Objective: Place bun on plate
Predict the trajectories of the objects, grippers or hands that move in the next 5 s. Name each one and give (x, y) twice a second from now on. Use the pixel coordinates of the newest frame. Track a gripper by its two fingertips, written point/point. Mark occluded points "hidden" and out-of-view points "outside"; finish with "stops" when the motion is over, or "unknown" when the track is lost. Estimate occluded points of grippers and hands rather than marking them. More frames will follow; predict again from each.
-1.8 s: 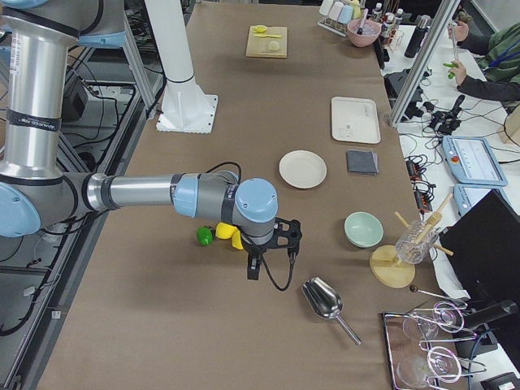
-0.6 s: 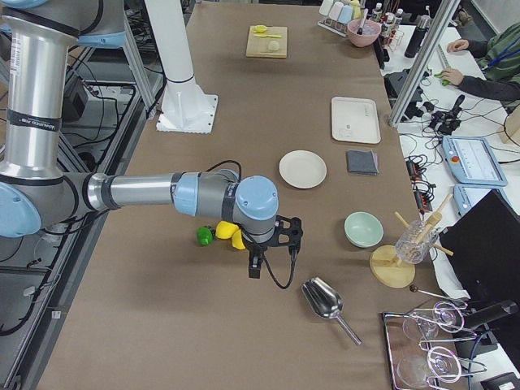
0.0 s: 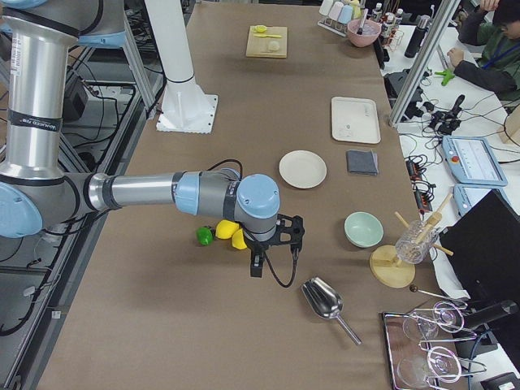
round cream plate: (303, 169) (303, 169) (303, 169) (303, 169) (303, 169) (303, 169) (303, 169) (303, 167) (302, 159) (301, 144) (299, 112)
robot's left gripper: outside outside outside outside outside outside outside outside outside outside (301, 2)/(299, 7)
robot's right gripper: (261, 239)/(258, 269) (263, 238)/(260, 267) (270, 231)/(269, 261) (293, 207)/(294, 234) (307, 186)/(309, 209) (302, 174)/(301, 194) (293, 175)/(292, 193) (293, 180)/(292, 193) (295, 183)/(295, 185) (298, 160)/(298, 161) (292, 129)/(292, 129)

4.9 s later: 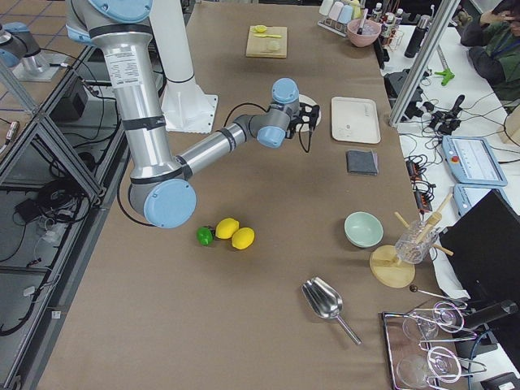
round cream plate: (301, 113) (288, 108) (276, 104) (277, 104) (283, 106) (286, 107) (287, 108) stops
robot's left gripper: outside/(299, 4) (298, 17)/(297, 22) (294, 25)/(293, 32) (289, 24)/(287, 31) (283, 28)/(282, 35) (277, 34)/(275, 41) (276, 36)/(274, 43) (276, 37)/(273, 44) (275, 38)/(273, 45) (274, 42)/(272, 47) (274, 45)/(272, 48)
robot's right gripper: (294, 132)/(294, 132) (277, 120)/(277, 121) (269, 118)/(269, 119) (273, 116)/(273, 117) (279, 119)/(279, 120) (282, 121)/(282, 122) (284, 117)/(282, 124) (288, 110)/(284, 125) (295, 101)/(290, 118) (307, 98)/(300, 117) (317, 107)/(310, 126)

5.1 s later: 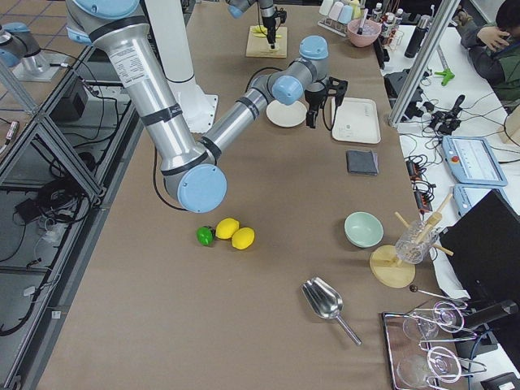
pale bun: (274, 46) (280, 47) (285, 48) (291, 49) (288, 71) (285, 95) (283, 111) stops
robot's left gripper: (274, 45)/(272, 48) (275, 45)/(274, 47) (282, 43)/(281, 45) (291, 49)/(291, 50) (285, 71)/(285, 73) (279, 95)/(280, 98) (282, 108)/(282, 111) (282, 109)/(283, 113) (286, 98)/(287, 107) (314, 57)/(313, 67) (322, 28)/(322, 38)
robot's right gripper: (318, 108)/(312, 127) (323, 126)/(319, 145) (312, 170)/(312, 193) (282, 209)/(281, 235) (264, 233)/(264, 261) (264, 240)/(265, 268) stops

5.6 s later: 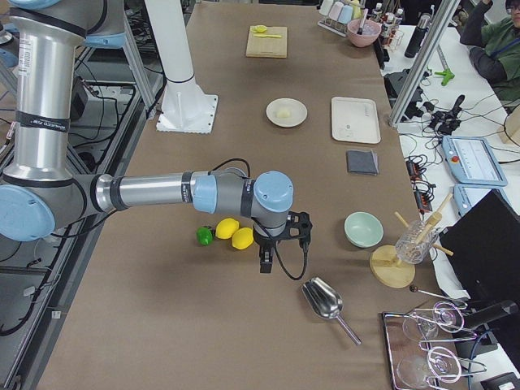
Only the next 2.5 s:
robot's left gripper: outside/(317, 7) outside outside outside stops

